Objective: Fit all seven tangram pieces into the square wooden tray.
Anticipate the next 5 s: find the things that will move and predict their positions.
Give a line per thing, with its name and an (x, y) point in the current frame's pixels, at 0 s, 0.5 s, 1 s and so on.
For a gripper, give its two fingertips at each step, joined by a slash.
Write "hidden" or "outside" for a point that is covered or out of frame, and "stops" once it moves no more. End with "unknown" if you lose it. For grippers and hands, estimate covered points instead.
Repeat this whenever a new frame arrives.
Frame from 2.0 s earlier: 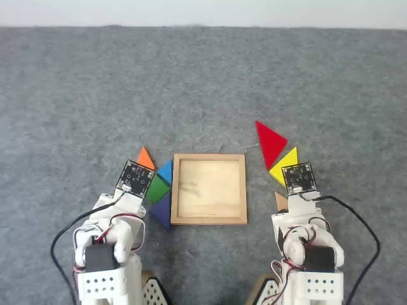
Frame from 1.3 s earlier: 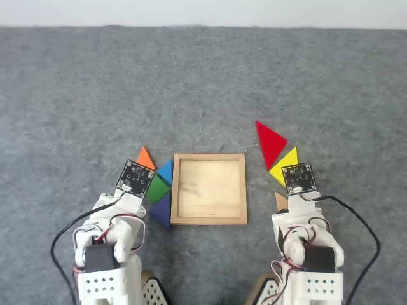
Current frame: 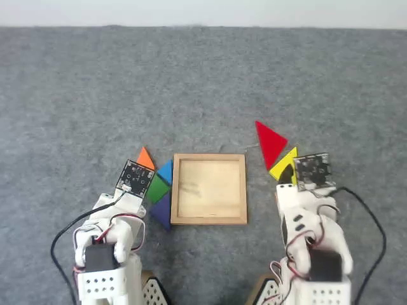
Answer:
red triangle: (270, 144) (270, 144) (270, 144) (270, 141) (270, 137) (270, 135) stops
right gripper: (310, 175)/(289, 165) (296, 153)/(274, 154) (292, 154)/(270, 157) (294, 162)/(272, 163) (294, 165)/(273, 165) (295, 166)/(274, 166) (296, 165)/(277, 166) (298, 164)/(280, 164) (295, 161)/(280, 164) (288, 156)/(275, 161) (223, 161)/(217, 175)

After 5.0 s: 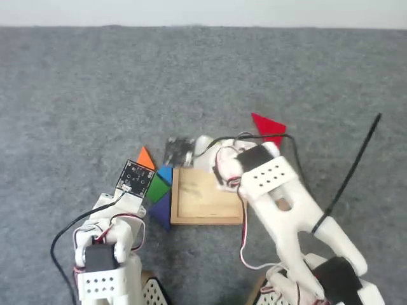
yellow triangle: hidden hidden hidden hidden hidden hidden hidden (212, 178) hidden (209, 161) (209, 161)
left gripper: (129, 189)/(134, 191) (127, 187)/(132, 189) (126, 187)/(131, 189) (122, 188)/(127, 189) (107, 189)/(113, 190) (94, 190)/(100, 191) (87, 191)/(92, 191) (87, 191)/(92, 191) (92, 189)/(97, 189) stops
right gripper: (223, 161)/(217, 175) (207, 165)/(203, 180) (206, 167)/(202, 182) (205, 169)/(202, 184) (204, 172)/(201, 186) (203, 172)/(200, 188) (202, 169)/(200, 186) (206, 164)/(202, 180) (206, 173)/(200, 183) (208, 168)/(202, 176) (210, 161)/(204, 169)

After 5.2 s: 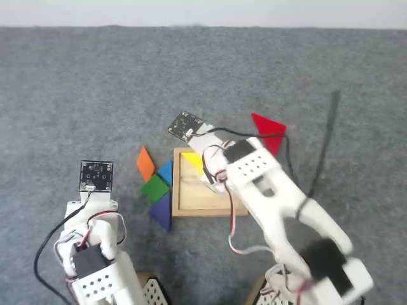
left gripper: (94, 189)/(99, 189) (101, 183)/(119, 181) (127, 179)/(158, 180) (143, 187)/(170, 197) (144, 198)/(172, 205) (145, 201)/(172, 207) (146, 203)/(171, 207) (147, 203)/(169, 205) (147, 200)/(165, 202) (145, 196)/(161, 198) (145, 199)/(164, 204)
right gripper: (211, 160)/(205, 168) (236, 157)/(231, 163) (255, 157)/(250, 162) stops

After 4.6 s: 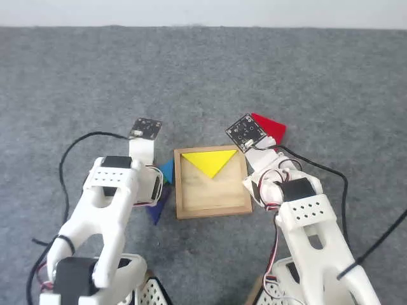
purple triangle: (157, 205) (157, 209) (156, 210) (158, 211) (158, 212) (158, 212) (158, 212) (158, 212) (162, 212) (166, 213) (169, 215)
square wooden tray: (212, 182) (212, 182) (212, 182) (212, 182) (212, 182) (212, 182) (212, 182) (212, 182) (217, 182) (222, 182) (223, 182)
left gripper: (145, 195)/(160, 197) (146, 200)/(165, 206) (147, 202)/(168, 209) (149, 202)/(168, 209) (149, 202)/(168, 209) (149, 202)/(168, 209) (150, 202)/(169, 210) (151, 202)/(168, 209) (155, 202)/(171, 209) (161, 202)/(176, 211) (166, 205)/(179, 215)

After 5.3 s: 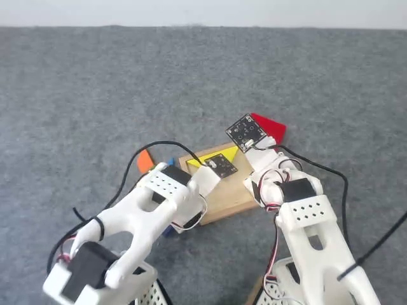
purple triangle: (170, 217) (171, 206) hidden (231, 182) (240, 185) (244, 186) (247, 187) (249, 187) hidden hidden hidden
left gripper: (169, 206)/(181, 217) (170, 190)/(183, 200) (184, 173)/(199, 182) (226, 171)/(241, 179) (234, 174)/(249, 182) (222, 163)/(241, 170) (204, 149)/(229, 155) (172, 149)/(200, 152) (118, 171)/(145, 170) (99, 181)/(125, 177) (102, 182)/(128, 178)
right gripper: (256, 156)/(251, 162) (275, 154)/(268, 158) (312, 150)/(302, 152) (315, 151)/(300, 151) (315, 151)/(300, 151) (316, 150)/(301, 150) (318, 150)/(303, 150) (301, 156)/(287, 157) (258, 171)/(247, 177) (244, 177)/(235, 185) (251, 177)/(243, 184)

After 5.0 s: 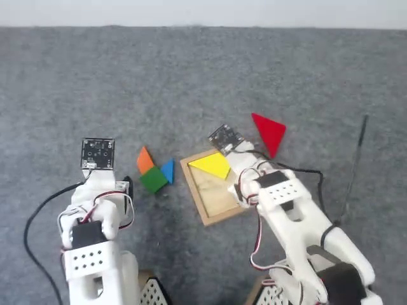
yellow triangle: (218, 162) (218, 162) (219, 163) (220, 163) (220, 163) (220, 160) (218, 153) (217, 146) stops
purple triangle: hidden (250, 190) (252, 192) (253, 194) (253, 194) (251, 192) (245, 187) (238, 183) stops
square wooden tray: (226, 182) (226, 182) (227, 182) (228, 183) (228, 183) (226, 180) (222, 173) (218, 166) stops
left gripper: (102, 182)/(128, 178) (104, 183)/(129, 179) (104, 183)/(129, 179) (104, 183)/(129, 179) (104, 183)/(129, 179) (104, 183)/(129, 179) (104, 183)/(129, 179) (104, 183)/(129, 179) (109, 173)/(140, 171) (113, 155)/(146, 156) (125, 159)/(155, 157)
right gripper: (251, 177)/(243, 184) (253, 173)/(245, 181) (252, 174)/(244, 182) (253, 172)/(246, 179) (256, 160)/(248, 167) (256, 155)/(248, 160) (256, 149)/(247, 153) (256, 143)/(247, 146) (256, 134)/(246, 137) (273, 139)/(264, 142) (275, 141)/(265, 144)

